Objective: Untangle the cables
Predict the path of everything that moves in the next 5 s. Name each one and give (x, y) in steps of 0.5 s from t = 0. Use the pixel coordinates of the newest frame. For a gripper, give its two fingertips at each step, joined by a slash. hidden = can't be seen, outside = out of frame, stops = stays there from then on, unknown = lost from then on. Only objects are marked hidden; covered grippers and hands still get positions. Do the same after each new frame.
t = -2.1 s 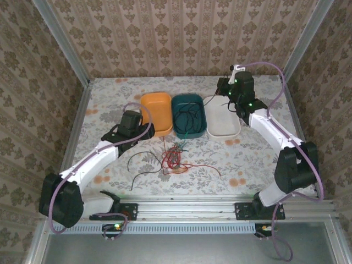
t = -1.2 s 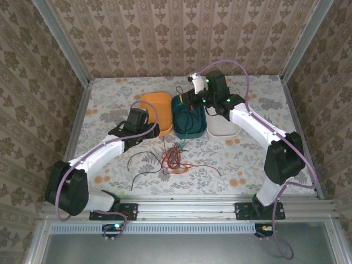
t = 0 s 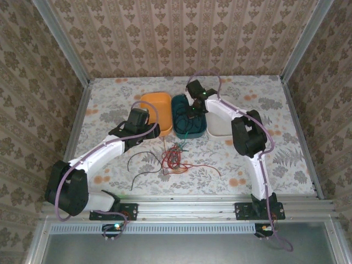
black cable: (144, 167) (144, 167) (144, 167) (143, 166) (139, 164) (150, 152) (169, 135) (189, 118) stops
robot's left gripper: (145, 130)/(156, 129) (143, 130)/(155, 128) (141, 134)/(153, 132) (145, 157)/(157, 157) (151, 158)/(155, 158) (156, 127)/(156, 127) (186, 81)/(186, 81) (191, 112)/(191, 112) (188, 112)/(200, 114) (170, 120)/(184, 123) (151, 141)/(165, 139)
robot's right gripper: (191, 115)/(192, 115) (189, 116)/(196, 112) (192, 99)/(201, 96) (202, 108)/(211, 105) (205, 113)/(214, 111) (208, 109)/(217, 107) (217, 106)/(228, 105) (219, 107)/(229, 106) (216, 117)/(225, 116) (193, 144)/(200, 141) (176, 174)/(181, 167)

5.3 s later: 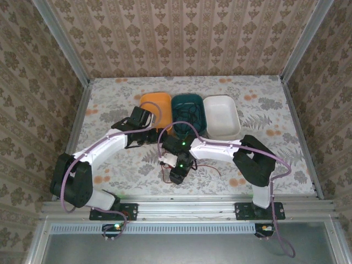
red cable: (172, 171) (172, 170) (173, 167) (178, 152) (198, 115) (211, 99) (224, 82) (223, 96) (221, 110) (220, 122) (220, 122)
red cable: (172, 157) (172, 157) hidden (178, 159) (186, 157) stops
red cable: (190, 165) (190, 165) (191, 165) (196, 165) (202, 157) stops
red cable: (173, 160) hidden hidden (180, 163) (187, 161) stops
green cable: hidden hidden hidden (181, 160) (189, 156) (191, 156) stops
robot's left gripper: (151, 140)/(165, 138) (150, 140)/(165, 138) (152, 140)/(166, 139) (164, 147)/(176, 149) (164, 150)/(176, 153) (162, 149)/(174, 153) (157, 140)/(170, 142) stops
robot's right gripper: (176, 181)/(180, 174) (179, 184)/(182, 175) (177, 178)/(178, 178) (182, 148)/(182, 148) (201, 96)/(202, 96) (229, 73)/(230, 73) (219, 82)/(220, 82) (222, 69)/(222, 69) (210, 114)/(211, 114) (217, 120)/(218, 120) (219, 109)/(228, 109)

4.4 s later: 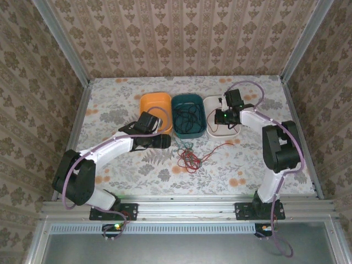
red cable: (188, 157) (188, 157) (188, 157) (188, 157) (188, 157) (187, 157) (186, 137) (176, 91) (202, 84) (222, 92) (219, 105)
red cable: (203, 157) (203, 157) (203, 157) (203, 157) (203, 157) (201, 158) (196, 160) (194, 163) stops
green cable: (185, 147) (185, 147) (185, 147) (185, 147) (185, 147) (186, 150) (182, 153) (179, 155) stops
robot's left gripper: (154, 142)/(168, 143) (155, 142)/(168, 143) (161, 141)/(173, 142) (175, 152)/(185, 158) (182, 161)/(182, 161) (185, 154)/(185, 154) (178, 124)/(178, 125) (168, 77)/(168, 77) (193, 63)/(193, 63) (221, 77)/(221, 77) (213, 103)/(214, 103)
robot's right gripper: (217, 120)/(217, 120) (217, 111)/(226, 112) (196, 143)/(204, 140) (192, 158)/(200, 156) (199, 151)/(207, 149) (193, 161)/(200, 159) (191, 158)/(198, 157) (194, 158)/(201, 157) (217, 126)/(226, 126) (238, 127)/(248, 129) (236, 132)/(246, 133)

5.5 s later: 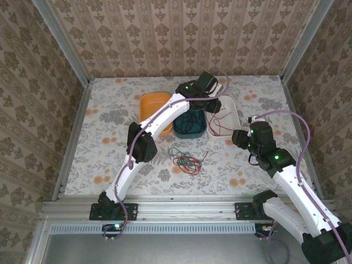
red cable: (193, 163) (193, 163) (193, 163) (193, 164) (195, 158) (203, 144) (219, 131) (246, 132) (259, 117) (223, 116) (206, 111)
red cable: (188, 165) (188, 165) (188, 165) (186, 165) (188, 160) (192, 152) (194, 147) (212, 154) (252, 145) (237, 147) (211, 156)
green cable: (178, 155) (178, 155) (178, 155) (179, 157) (177, 158) (175, 158) (175, 159) (173, 161) (171, 164) (181, 166) (181, 167)
green cable: (188, 161) (188, 161) (188, 161) (186, 162) (187, 157) (191, 150) (199, 145) (211, 150) (243, 148) (227, 149) (210, 152)
robot's left gripper: (213, 107)/(217, 109) (206, 104)/(223, 111) (172, 122)/(189, 129) (171, 142)/(184, 149) (173, 150)/(181, 155) (177, 153)/(177, 153) (177, 153)/(177, 153) (177, 154)/(177, 154) (174, 156)/(174, 156) (180, 138)/(191, 150) (192, 146)/(198, 156)
robot's right gripper: (236, 133)/(247, 135) (229, 137)/(238, 138) (198, 166)/(205, 163) (196, 170)/(199, 168) (196, 153)/(197, 153) (208, 134)/(208, 134) (245, 119)/(245, 119) (276, 114)/(276, 114) (274, 100)/(274, 100) (228, 107)/(229, 107) (219, 100)/(219, 100)

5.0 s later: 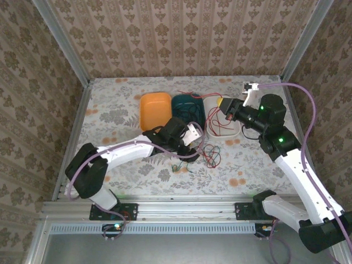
red cable: (206, 111) (209, 108) (247, 108) (236, 85) (230, 110) (225, 120) (224, 121) (223, 120) (221, 119) stops
red cable: (211, 156) (209, 155) (202, 150) stops
green cable: (210, 152) (206, 153) (202, 148) stops
robot's left gripper: (192, 146)/(198, 156) (193, 148)/(193, 148) (185, 151)/(185, 151) (185, 151)/(185, 151) (185, 151)/(185, 151) (186, 148)/(186, 148) (186, 148)/(186, 148) (186, 147)/(186, 147) (185, 142)/(185, 143) (181, 142)/(181, 142) (182, 138)/(191, 146)
robot's right gripper: (219, 100)/(219, 100) (226, 99)/(227, 99) (275, 94)/(276, 94) (265, 72)/(266, 73) (243, 95)/(244, 95) (230, 121)/(231, 122) (234, 125)/(235, 125) (231, 126)/(231, 126) (227, 115)/(234, 117) (222, 130)/(229, 131) (213, 151)/(219, 151)

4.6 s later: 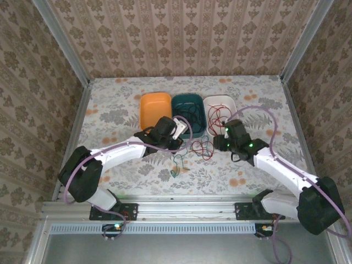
red cable: (202, 150) (202, 150) (202, 153) (202, 156) (206, 152) (216, 138) (225, 118) (227, 107) (226, 110) (239, 94) (230, 99)
green cable: (202, 148) (202, 148) (202, 150) (202, 153) (204, 154) (210, 152) (213, 150) stops
robot's left gripper: (180, 141)/(180, 141) (185, 138)/(194, 147) (188, 138)/(196, 147) (192, 139)/(200, 148) (195, 143)/(201, 149) (194, 147)/(198, 153) (184, 148)/(189, 153) (177, 138)/(183, 143) (176, 140)/(184, 146) (181, 143)/(188, 149) (181, 143)/(188, 150)
robot's right gripper: (216, 140)/(223, 140) (213, 151)/(219, 151) (211, 150)/(216, 150) (215, 153)/(216, 153) (215, 141)/(215, 141) (229, 121)/(229, 121) (241, 103)/(241, 103) (243, 79)/(243, 79) (236, 92)/(236, 92) (260, 80)/(260, 80) (241, 84)/(241, 84)

